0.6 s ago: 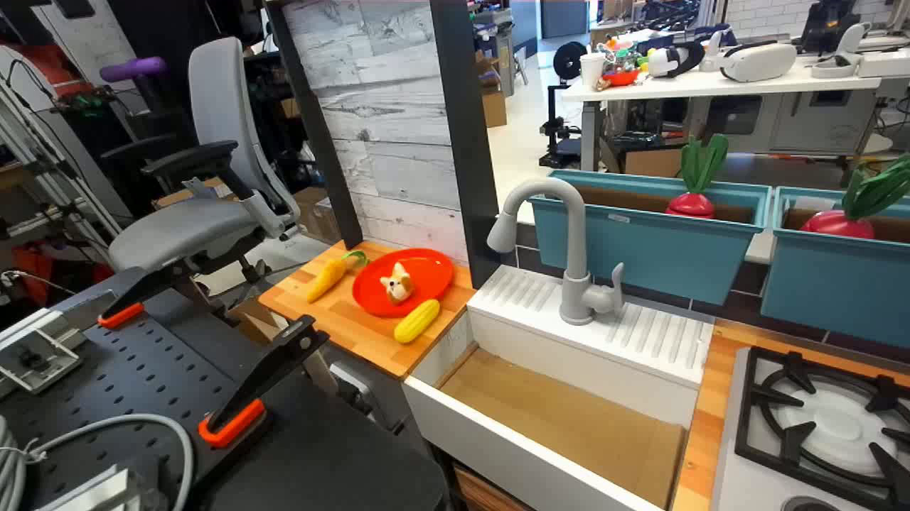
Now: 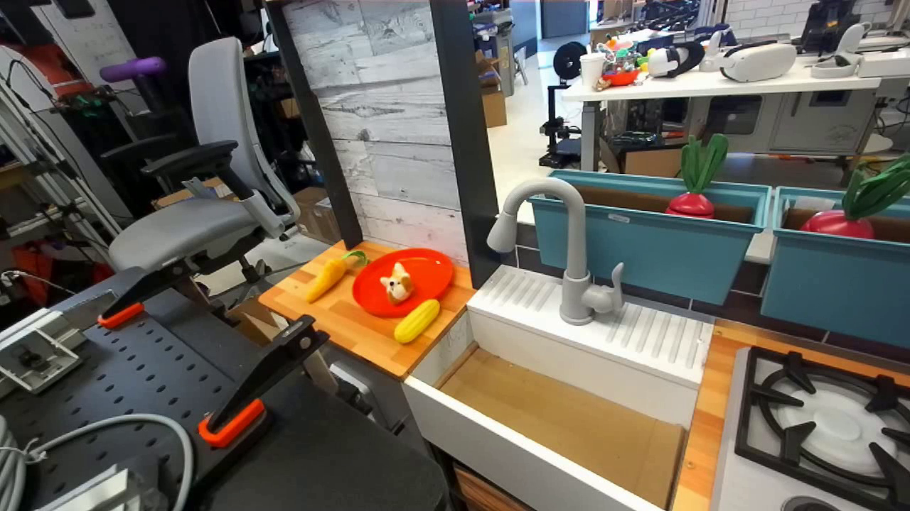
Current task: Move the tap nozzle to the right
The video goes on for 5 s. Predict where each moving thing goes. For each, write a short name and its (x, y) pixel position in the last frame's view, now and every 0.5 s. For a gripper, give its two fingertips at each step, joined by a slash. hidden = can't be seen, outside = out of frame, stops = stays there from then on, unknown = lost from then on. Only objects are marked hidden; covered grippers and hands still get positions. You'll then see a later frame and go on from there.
gripper: (85, 11)/(48, 39) (127, 3)/(93, 29) outside/(215, 10) (354, 11)/(317, 7) (424, 60)/(387, 39) (481, 112)/(444, 82) (503, 167)/(471, 132) (513, 211)/(488, 170) (504, 232)/(485, 191) (507, 235)/(490, 194) (512, 231)/(500, 206)

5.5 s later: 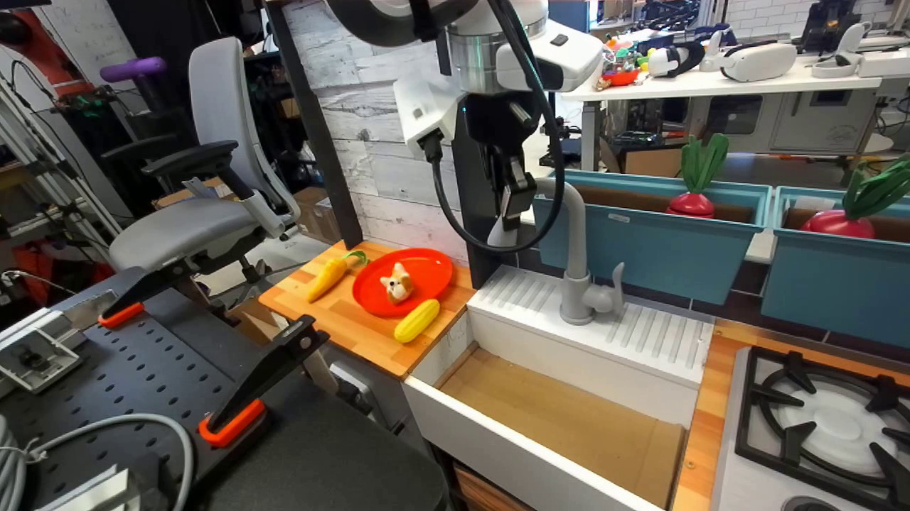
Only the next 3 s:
gripper: (510, 229)/(504, 218) (514, 238)/(505, 227) (532, 254)/(518, 244) (547, 261)/(531, 252) (554, 264)/(532, 253) (579, 267)/(516, 239) (532, 200)/(459, 179)

